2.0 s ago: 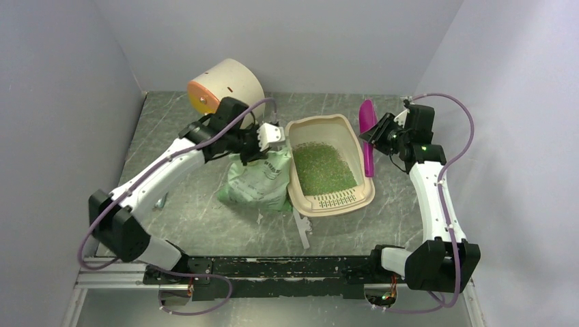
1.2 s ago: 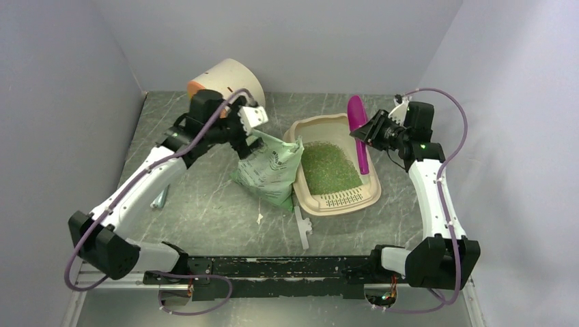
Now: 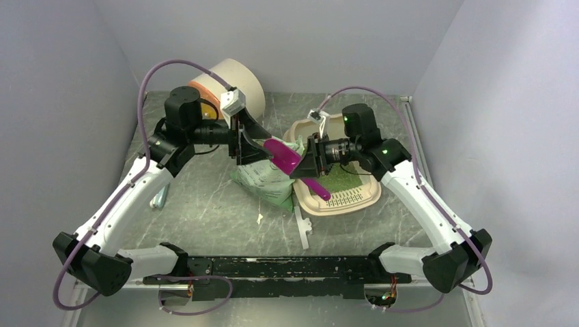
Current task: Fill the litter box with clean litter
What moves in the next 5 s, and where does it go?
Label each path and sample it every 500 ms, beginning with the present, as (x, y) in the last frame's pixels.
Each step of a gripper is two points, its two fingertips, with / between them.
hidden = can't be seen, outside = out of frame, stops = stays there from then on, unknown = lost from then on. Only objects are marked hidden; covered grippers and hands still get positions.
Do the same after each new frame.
magenta scoop: (295, 166) (289, 180) (285, 178) (277, 148) (279, 157) (277, 155) (276, 154) (276, 154) (278, 147) (284, 141) (311, 137)
robot's left gripper: (272, 138)/(274, 156) (278, 159)/(278, 160) (271, 159)/(272, 160) (253, 136)/(254, 137) (256, 149)/(256, 149) (256, 146)/(256, 146) (254, 146)/(255, 146) (254, 143)/(254, 144) (254, 144)/(257, 147) (245, 128)/(256, 141) (260, 118)/(262, 144)
robot's right gripper: (291, 175)/(294, 173) (286, 183)/(290, 178) (286, 179)/(297, 169) (310, 142)/(326, 142) (301, 153)/(304, 156) (295, 158)/(295, 159) (294, 154)/(294, 155) (294, 157)/(294, 157) (293, 156)/(293, 157) (303, 140)/(306, 141) (347, 133)/(353, 135)

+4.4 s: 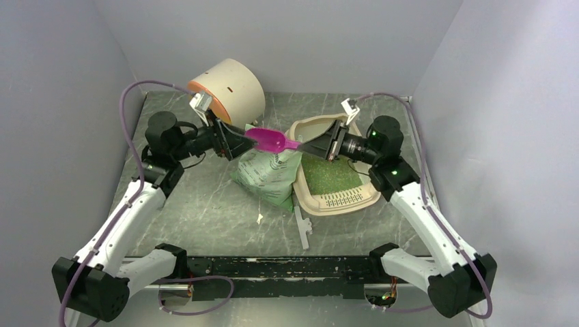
magenta scoop: (280, 142) (307, 137) (333, 133) (344, 133) (331, 141) (317, 149) (306, 155) (300, 160) (293, 167) (284, 179) (277, 182)
green litter bag: (269, 169) (269, 170) (269, 171) (268, 174) (263, 182) (257, 189) (254, 194) stops
robot's left gripper: (248, 134)/(258, 143) (257, 121)/(260, 147) (278, 131)/(273, 154) (276, 136)/(273, 153) (265, 160)/(264, 161) (248, 180)/(248, 180) (243, 188)/(244, 189) (244, 187)/(244, 188) (245, 187)/(245, 188) (250, 178)/(250, 179) (250, 181)/(250, 182)
robot's right gripper: (298, 147)/(300, 147) (343, 132)/(348, 134) (357, 137)/(363, 139) (353, 139)/(358, 140) (342, 135)/(348, 136) (323, 145)/(327, 145) (323, 158)/(328, 159) (314, 162)/(319, 162) (301, 167)/(307, 166) (289, 178)/(295, 177) (279, 179)/(285, 178)

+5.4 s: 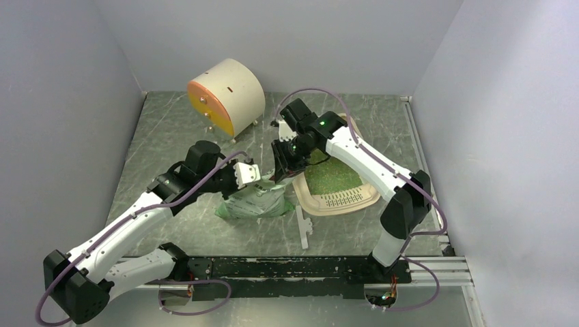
magenta scoop: (272, 184) (271, 185) (277, 181) (289, 176) (308, 173) (307, 177) (306, 176) (310, 174) (312, 173) stops
robot's left gripper: (252, 183)/(252, 184) (250, 184)/(250, 185) (250, 181)/(250, 182) (247, 178)/(247, 179) (259, 171)/(259, 172) (253, 173)/(253, 174) stops
robot's right gripper: (275, 183)/(280, 182) (270, 184)/(274, 184) (281, 182)/(283, 184) (303, 172)/(304, 175) (322, 168)/(323, 171) (320, 177)/(321, 180) (317, 173)/(317, 177) (320, 169)/(320, 173) (328, 168)/(328, 172) (317, 163)/(318, 166) (326, 159)/(328, 163)

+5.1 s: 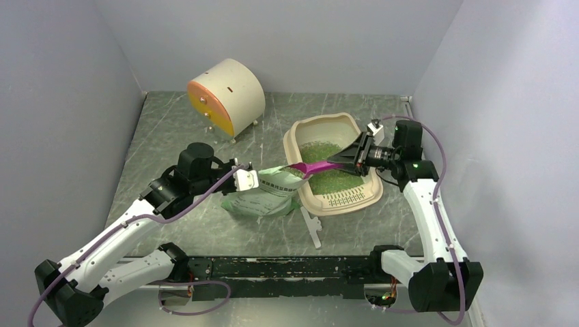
magenta scoop: (313, 168) (314, 163) (310, 157) (306, 151) (308, 149) (316, 147) (326, 145) (341, 140) (351, 137) (353, 136) (358, 143)
robot's left gripper: (251, 172)/(252, 173) (253, 169)/(254, 169) (252, 166)/(252, 167) (244, 164)/(244, 165) (242, 163)/(242, 164) (242, 163)/(242, 164) (243, 163)/(243, 164) (243, 162)/(244, 163) (243, 168)/(243, 169) stops
robot's right gripper: (329, 159)/(330, 163) (340, 153)/(341, 157) (331, 144)/(333, 147) (331, 135)/(333, 138) (337, 133)/(339, 137) (348, 138)/(348, 143) (358, 136)/(358, 140) (375, 135)/(374, 139) (385, 138)/(387, 143) (364, 125)/(369, 128) (368, 132)/(374, 134)

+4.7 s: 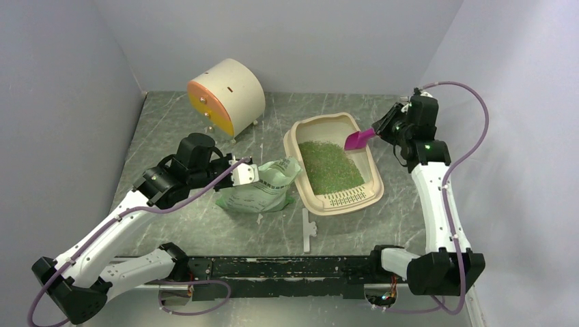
magenta scoop: (362, 138) (354, 147) (347, 152) (336, 142) (307, 140) (290, 143) (281, 147) stops
green litter bag: (259, 186) (257, 177) (256, 169) (256, 163) stops
robot's left gripper: (242, 170)/(242, 171) (243, 171)/(243, 172) (247, 146)/(252, 168) (250, 131)/(265, 152) (247, 125)/(261, 130) (259, 135)/(263, 143) (261, 146)/(261, 146) (257, 139)/(257, 140) stops
robot's right gripper: (374, 125)/(380, 128) (344, 149)/(350, 150) (352, 138)/(358, 138) (349, 128)/(355, 130) (332, 131)/(336, 131) (322, 131)/(325, 131) (318, 133)/(321, 134) (308, 145)/(311, 144) (307, 147)/(307, 146) (303, 148)/(303, 148) (301, 145)/(301, 145)

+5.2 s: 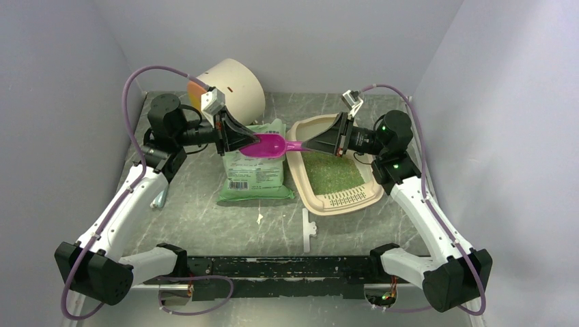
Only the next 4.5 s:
magenta scoop: (277, 146) (277, 146) (299, 140) (322, 135) (327, 134) (326, 136) (323, 136) (319, 132) (310, 130) (310, 144)
green litter bag: (256, 163) (256, 163) (256, 163) (256, 163) (256, 163) (256, 163) (256, 165) (257, 171) (258, 184) (258, 191)
robot's left gripper: (260, 139)/(260, 140) (260, 140)/(260, 140) (250, 115)/(261, 136) (233, 126)/(248, 142) (216, 126)/(232, 138) (230, 130)/(241, 141) (236, 139)/(237, 140) (241, 148)/(241, 149) (239, 176)/(239, 176) (237, 182)/(237, 182)
robot's right gripper: (301, 144)/(301, 145) (301, 146)/(301, 147) (327, 126)/(331, 128) (338, 133)/(344, 135) (335, 135)/(340, 137) (333, 138)/(339, 139) (333, 139)/(338, 141) (329, 138)/(334, 139) (324, 123)/(329, 123) (324, 144)/(329, 145)

